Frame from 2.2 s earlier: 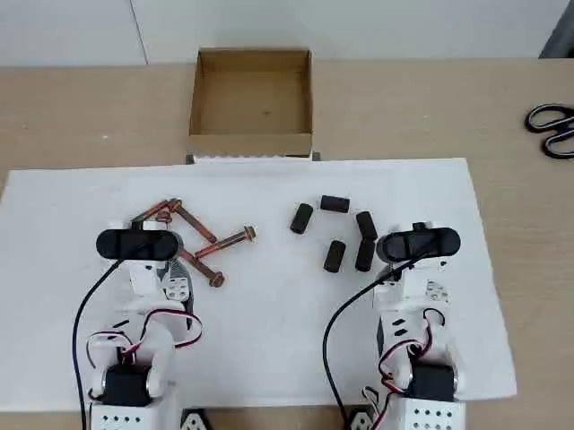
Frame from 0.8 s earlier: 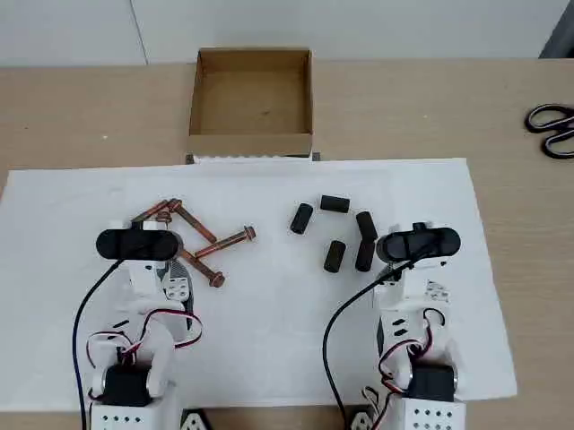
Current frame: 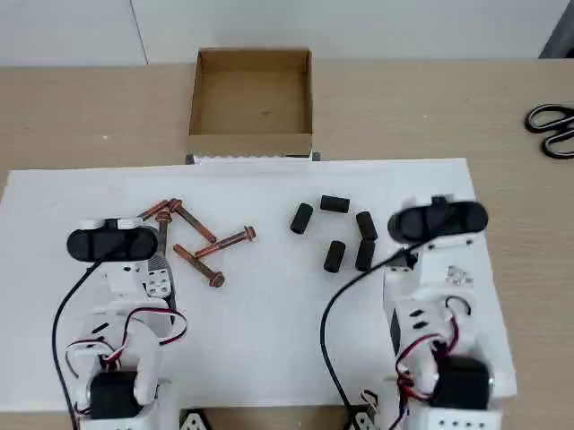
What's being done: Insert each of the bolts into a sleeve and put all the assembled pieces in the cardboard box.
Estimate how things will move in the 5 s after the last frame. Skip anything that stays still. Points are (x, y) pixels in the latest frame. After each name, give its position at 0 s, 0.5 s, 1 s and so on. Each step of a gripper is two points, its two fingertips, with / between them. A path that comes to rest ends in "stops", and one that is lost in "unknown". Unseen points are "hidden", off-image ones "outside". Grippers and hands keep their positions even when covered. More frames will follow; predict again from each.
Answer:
black sleeve: (366, 226) (366, 226) (366, 226) (366, 226) (366, 226) (366, 226) (365, 226) (367, 220) (400, 226) (434, 245) (434, 252)
left gripper: (154, 232)/(145, 232) (135, 238)/(120, 238) (140, 240)/(117, 240) (155, 240)/(121, 239) (164, 240)/(125, 238) (164, 240)/(125, 238) (165, 242)/(125, 240) (155, 242)/(128, 241) (163, 229)/(148, 224) (194, 222)/(179, 209) (224, 225)/(212, 207)
right gripper: (405, 224)/(416, 222) (395, 204)/(414, 202) (382, 205)/(405, 201) (366, 214)/(394, 207) (356, 222)/(385, 213) (355, 227)/(379, 218) (356, 225)/(372, 220) (358, 218)/(374, 213) (391, 224)/(408, 221) (425, 241)/(442, 240) (425, 248)/(442, 247)

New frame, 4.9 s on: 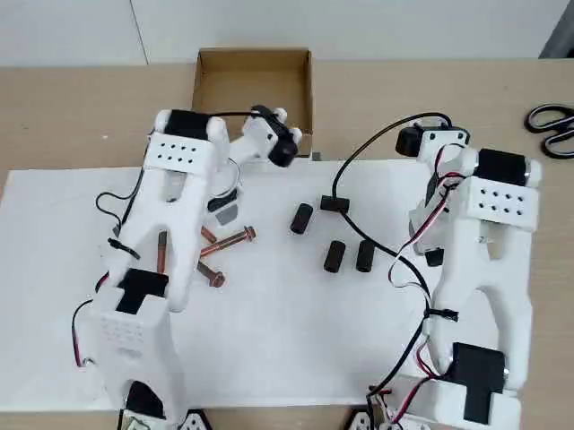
copper bolt: (226, 242) (226, 242) (226, 242) (225, 242) (224, 243) hidden (213, 224) (214, 225) (216, 227) (231, 235) (256, 249)
left gripper: (222, 223)/(210, 205) (234, 239)/(225, 218) (237, 243)/(229, 224) (239, 244)/(232, 229) (237, 239)/(232, 229) (235, 217)/(227, 208) (225, 212)/(213, 207) (219, 210)/(206, 210) (216, 208)/(202, 213) (228, 215)/(213, 223) (257, 231)/(241, 236)
right gripper: (425, 248)/(442, 247) (425, 248)/(442, 247) (425, 248)/(442, 247) (425, 248)/(442, 247) (426, 248)/(444, 247) (433, 248)/(451, 246) (423, 270)/(441, 264) (374, 279)/(392, 271) (317, 284)/(334, 274) (282, 288)/(298, 277) (277, 289)/(292, 277)

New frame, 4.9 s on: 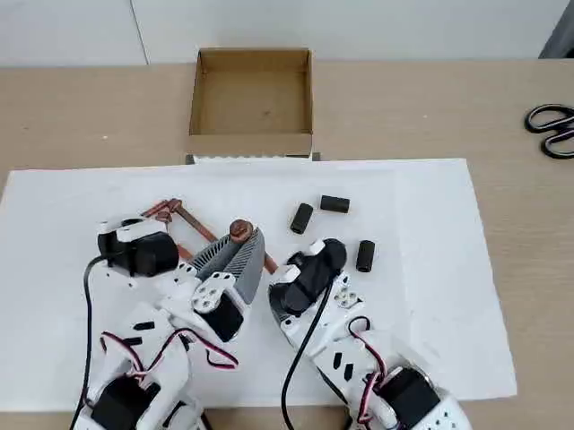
copper bolt: (256, 248) (257, 254) (257, 254) (259, 257) (265, 266) (268, 278) (270, 281) (278, 285) (299, 270) (327, 241) hidden
left gripper: (257, 230)/(241, 236) (258, 234)/(241, 238) (259, 234)/(242, 238) (262, 237)/(244, 240) (268, 248)/(251, 251) (270, 262)/(253, 263) (273, 266)/(255, 267) (280, 281)/(255, 263) (254, 274)/(230, 255) (205, 249)/(189, 243) (180, 236)/(170, 236)
right gripper: (278, 288)/(293, 277) (274, 291)/(289, 279) (272, 292)/(287, 280) (274, 292)/(289, 280) (274, 293)/(289, 281) (271, 295)/(287, 283) (272, 295)/(287, 283) (276, 297)/(291, 285) (294, 280)/(310, 269) (321, 252)/(338, 241) (321, 176)/(339, 168)

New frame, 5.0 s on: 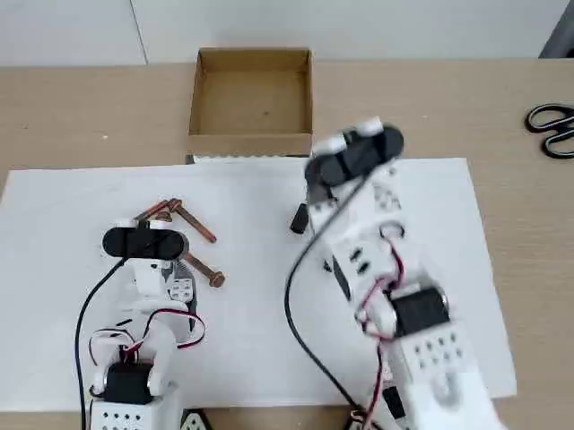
copper bolt: hidden (289, 94) hidden hidden (281, 84) stops
right gripper: (321, 176)/(339, 168) (284, 104)/(300, 95) (278, 97)/(292, 88) (274, 96)/(298, 80) (288, 115)/(313, 101) (308, 148)/(336, 139) (333, 189)/(365, 189) (341, 211)/(372, 213) (346, 229)/(374, 231) (350, 246)/(376, 249) (353, 251)/(373, 253)

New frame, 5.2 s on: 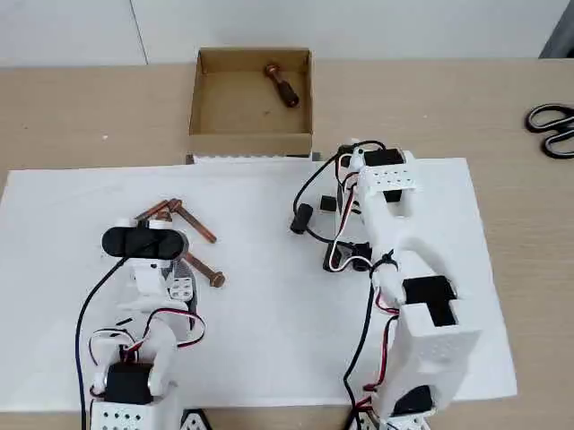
copper bolt: (193, 220) (193, 220) (193, 220) (193, 220) (193, 220) (193, 220) (193, 220) (193, 221) (191, 223) (189, 225) (203, 206)
black sleeve: (362, 256) (365, 216) (392, 240) (413, 261) (416, 275) (417, 281) (417, 281) (417, 281) (417, 281) (417, 280) (418, 266)
left gripper: (180, 236)/(170, 236) (174, 229)/(160, 229) (172, 213)/(148, 216) (185, 203)/(159, 216) (199, 203)/(174, 220) (207, 206)/(177, 220) (200, 208)/(171, 223) (194, 213)/(168, 228) (190, 212)/(171, 223) (187, 211)/(175, 219) (203, 190)/(191, 196)
right gripper: (354, 251)/(371, 254) (357, 210)/(375, 212) (384, 233)/(402, 236) (405, 255)/(423, 259) (408, 269)/(426, 274) (409, 275)/(427, 279) (409, 275)/(427, 279) (409, 275)/(427, 279) (409, 275)/(427, 279) (409, 274)/(427, 278) (408, 263)/(428, 266)

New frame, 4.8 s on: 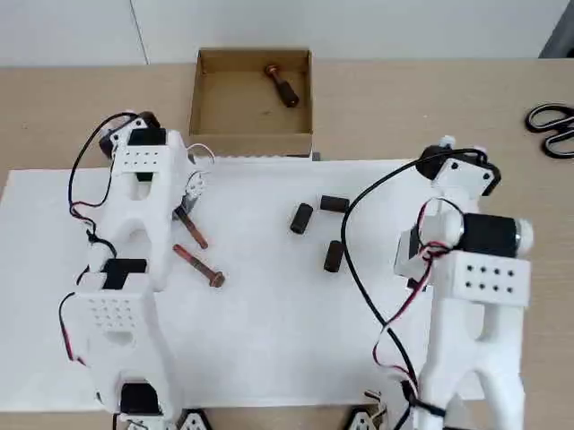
copper bolt: (189, 225) (224, 177) (231, 172) (213, 231) (197, 249) (224, 239) (255, 241) (268, 248) (269, 252) hidden hidden
black sleeve: (418, 277) (417, 250) hidden hidden hidden hidden hidden hidden hidden hidden hidden
left gripper: (187, 211)/(175, 219) (227, 159)/(214, 163) (241, 158)/(225, 159) (220, 211)/(205, 212) (195, 228)/(179, 235) (220, 218)/(205, 225) (254, 220)/(237, 226) (266, 227)/(250, 230) (268, 231)/(251, 236) (277, 249)/(260, 252) (283, 263)/(267, 264)
right gripper: (410, 271)/(428, 275) (405, 251)/(429, 253) (393, 294)/(414, 287) (378, 277)/(397, 269) (317, 271)/(335, 261) (287, 276)/(303, 264) (274, 278)/(290, 265) (274, 279)/(289, 266) stops

